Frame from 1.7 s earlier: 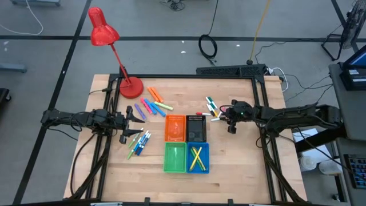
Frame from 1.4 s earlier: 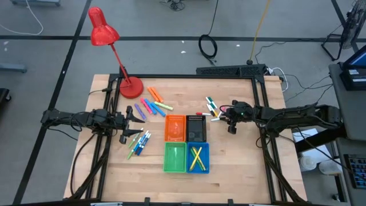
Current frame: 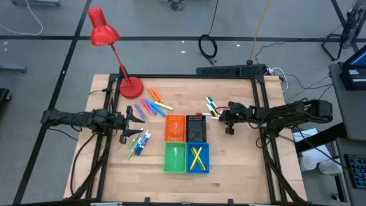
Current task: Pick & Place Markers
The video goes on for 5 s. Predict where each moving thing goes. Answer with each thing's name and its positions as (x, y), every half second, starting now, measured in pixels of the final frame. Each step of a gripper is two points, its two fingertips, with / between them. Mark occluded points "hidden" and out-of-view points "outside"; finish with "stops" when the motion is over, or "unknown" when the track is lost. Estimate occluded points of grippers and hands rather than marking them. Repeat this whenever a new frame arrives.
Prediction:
white marker with black cap: (217, 118) (217, 118) (216, 117) (210, 119) (201, 128) (196, 133) (196, 134) stops
robot's right gripper: (219, 119)/(219, 119) (216, 121)/(216, 120) (216, 118)/(216, 117) (211, 116)/(211, 115) (203, 131)/(203, 130) (199, 131)/(199, 130) (199, 132)/(199, 129) (203, 120)/(203, 117) (217, 104)/(220, 99) (219, 107)/(224, 102) (219, 111)/(224, 106)

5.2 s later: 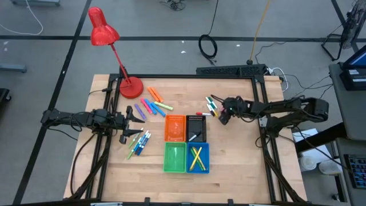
white marker with pink cap: hidden hidden hidden hidden hidden (217, 117) (209, 127) (203, 131) stops
robot's right gripper: (220, 111)/(224, 106) (225, 111)/(230, 106) (227, 113)/(231, 109) (227, 111)/(228, 111) (225, 109)/(226, 108) (214, 116)/(214, 115) (205, 128)/(205, 127) (199, 132)/(199, 130) stops

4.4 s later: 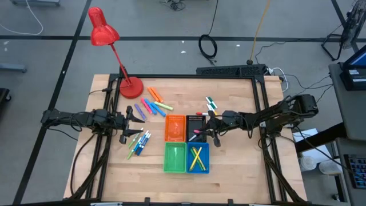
white marker with pink cap: (201, 132) (201, 131) (200, 131) (199, 130) (196, 127) stops
robot's right gripper: (198, 132)/(197, 131) (198, 133)/(197, 130) (197, 131)/(197, 129) (198, 132)/(197, 129) (198, 127)/(198, 120) (207, 115)/(209, 109) (206, 118)/(208, 112) (207, 117)/(208, 113) (208, 115)/(208, 114) (207, 112)/(207, 112) (205, 118)/(205, 117)

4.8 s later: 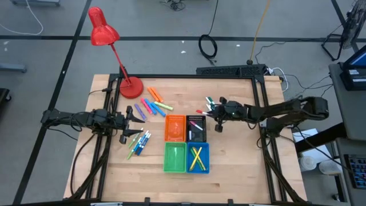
white marker with red cap: (203, 113) (199, 122) (198, 123) (197, 123) (197, 123) (197, 123) (197, 123) (194, 128) (192, 130) stops
robot's right gripper: (206, 114)/(206, 113) (203, 123)/(203, 122) (202, 124)/(202, 123) (201, 123)/(201, 122) (201, 123)/(201, 122) (201, 123)/(201, 122) (201, 123)/(201, 122) (201, 124)/(201, 121) (206, 110)/(207, 108) (210, 115)/(211, 110) (210, 114)/(212, 110)

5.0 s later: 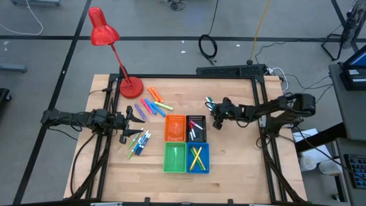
white marker with dark cap: (210, 110) (208, 112) (208, 113) (208, 113) (209, 110) (204, 122) (200, 126) (196, 129) stops
robot's right gripper: (210, 114)/(212, 110) (209, 116)/(211, 112) (210, 114)/(210, 114) (209, 114)/(210, 113) (211, 111)/(211, 110) (206, 122)/(206, 121) (202, 129)/(202, 128) (198, 130)/(198, 129) stops

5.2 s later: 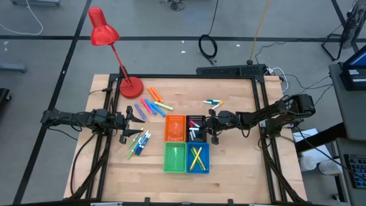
robot's right gripper: (198, 130)/(198, 128) (198, 130)/(198, 128) (198, 130)/(198, 128) (198, 130)/(198, 128) (198, 130)/(198, 128) (199, 124)/(199, 118) (214, 106)/(216, 101) (218, 107)/(220, 102) (218, 108)/(219, 104) (216, 113)/(218, 109) (216, 115)/(217, 112)

